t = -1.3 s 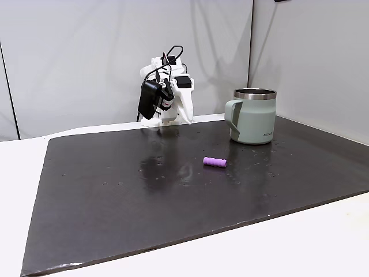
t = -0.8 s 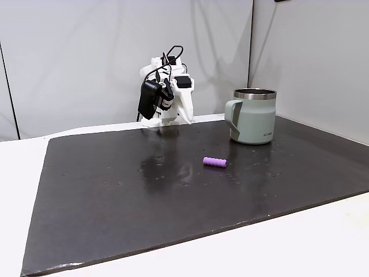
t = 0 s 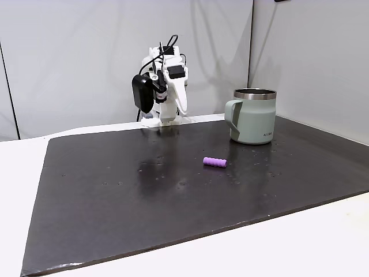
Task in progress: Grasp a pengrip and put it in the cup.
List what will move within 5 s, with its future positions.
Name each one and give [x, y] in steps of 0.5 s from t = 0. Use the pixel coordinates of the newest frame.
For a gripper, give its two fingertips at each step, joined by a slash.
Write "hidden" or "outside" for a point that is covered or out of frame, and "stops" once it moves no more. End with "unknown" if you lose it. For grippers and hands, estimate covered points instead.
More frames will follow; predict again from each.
purple pen grip: [215, 162] [215, 162] [215, 162] [215, 162] [215, 162] [215, 162] [215, 162] [215, 162] [216, 162] [216, 159] [216, 137]
white robot gripper: [184, 114]/[186, 112] [184, 124]/[186, 122] [184, 135]/[186, 132] [187, 138]/[191, 136] [193, 143]/[199, 139] [195, 148]/[203, 144] [201, 150]/[208, 146] [206, 152]/[213, 147] [209, 159]/[213, 154] [211, 162]/[214, 157] [211, 140]/[214, 135]

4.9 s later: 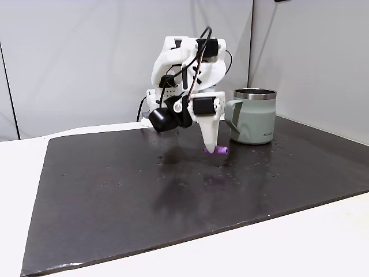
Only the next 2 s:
purple pen grip: [216, 150] [217, 86] [256, 75] [258, 80] hidden
white robot gripper: [211, 152]/[214, 148] [212, 89]/[213, 84] [254, 77]/[250, 74] [258, 81]/[254, 81] [275, 79]/[253, 84]

